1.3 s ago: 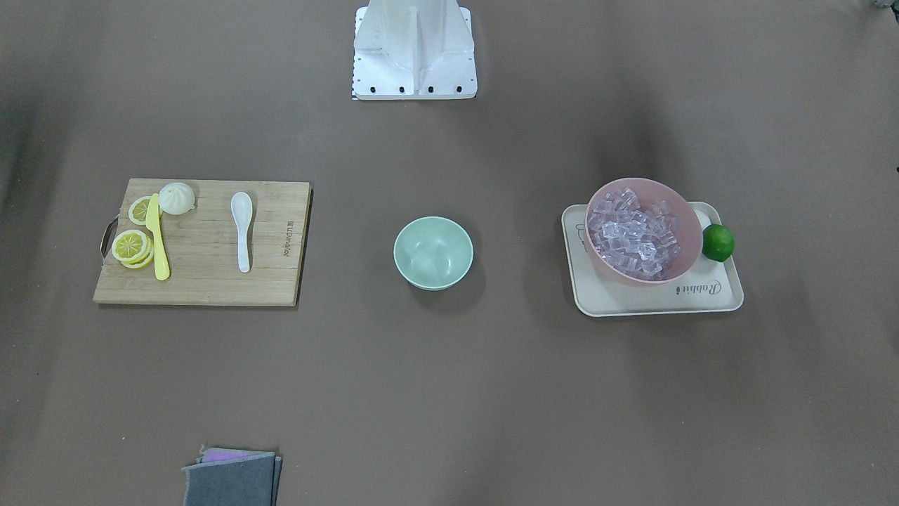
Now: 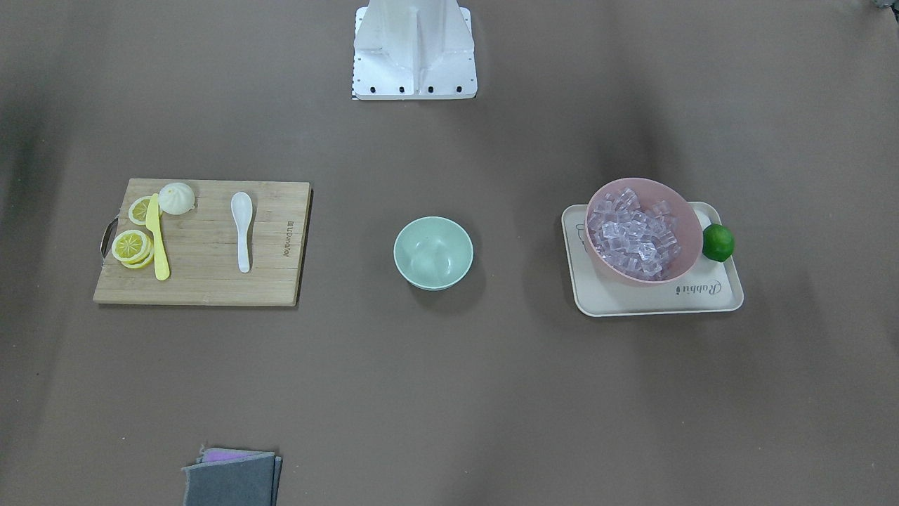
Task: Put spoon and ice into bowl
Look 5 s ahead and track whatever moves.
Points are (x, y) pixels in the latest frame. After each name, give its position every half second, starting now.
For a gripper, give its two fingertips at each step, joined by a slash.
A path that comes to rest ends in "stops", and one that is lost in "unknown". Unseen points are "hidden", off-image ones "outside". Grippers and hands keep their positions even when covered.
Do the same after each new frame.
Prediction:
robot's left gripper: outside outside outside outside outside outside outside outside/(884, 184) (864, 209)/(809, 197) (808, 231)/(751, 217) (747, 240)/(692, 225)
robot's right gripper: outside outside outside outside outside outside outside (62, 240)/(6, 254) (179, 233)/(126, 242) (239, 230)/(189, 239) (253, 234)/(210, 241)

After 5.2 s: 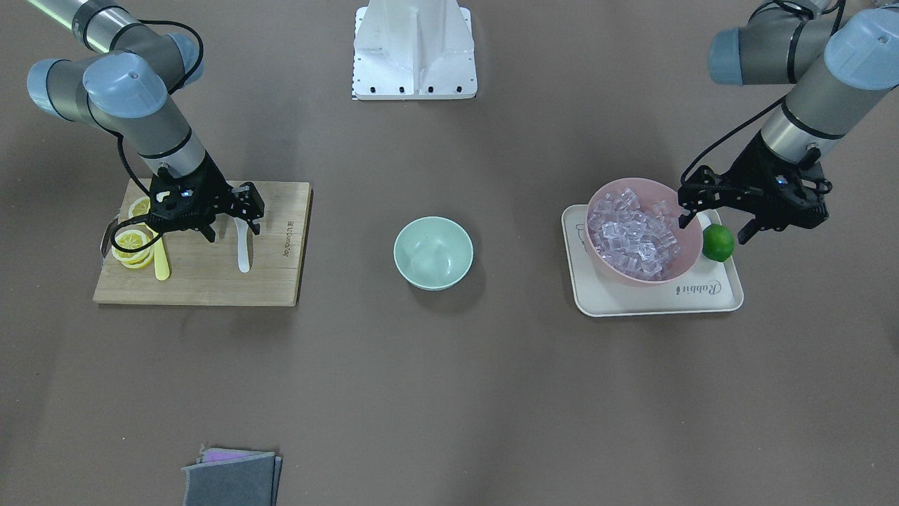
white spoon: (242, 229) (242, 229) (243, 229) (278, 234) (328, 242) (374, 252) (400, 262) (406, 272) (412, 272) (417, 268) (421, 266)
clear ice cube: (635, 229) (635, 229) (635, 229) (635, 229) (635, 229) (635, 229) (635, 229) (635, 229) (634, 228) (633, 226) (613, 227)
robot's left gripper: (739, 240)/(684, 226) (734, 239)/(680, 225) (734, 238)/(680, 224) (722, 239)/(669, 226) (692, 239)/(644, 226) (672, 236)/(629, 224) (667, 236)/(626, 224) (657, 236)/(617, 224) (656, 238)/(621, 227) (646, 235)/(632, 231) (626, 228)/(611, 223)
robot's right gripper: (257, 233)/(216, 240) (261, 235)/(230, 241) (257, 237)/(240, 240) (272, 239)/(262, 240) (337, 247)/(328, 247) (391, 261)/(382, 259) (408, 271)/(400, 269) (415, 277)/(403, 273) (429, 278)/(390, 265) (430, 279)/(385, 264) (398, 268)/(350, 255)

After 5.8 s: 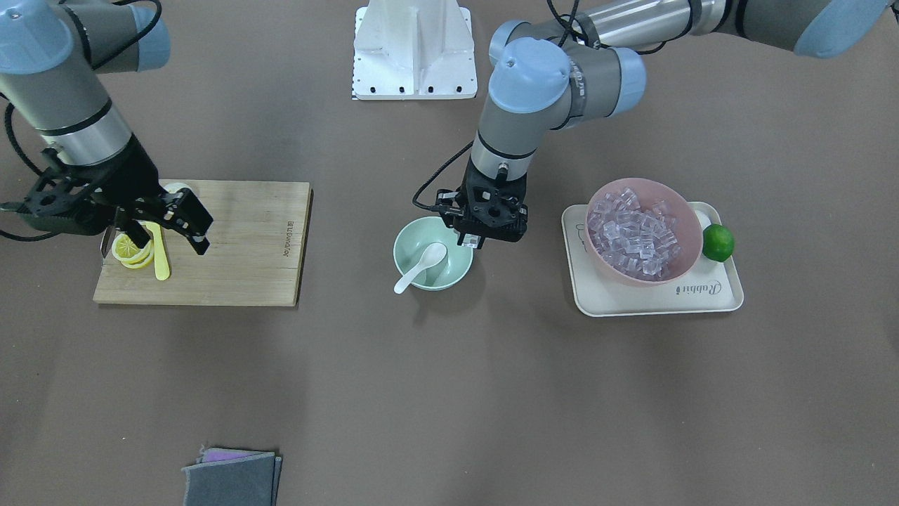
clear ice cube: (471, 240) (458, 252) (445, 264) (434, 274) stops
robot's left gripper: (481, 246)/(466, 243) (475, 247)/(434, 239) (577, 244)/(524, 233) (776, 251)/(716, 237) outside/(851, 201) outside/(876, 185) outside/(897, 186) stops
robot's right gripper: (207, 251)/(152, 245) (159, 250)/(102, 246) (120, 246)/(60, 246) (38, 236)/outside outside outside stops

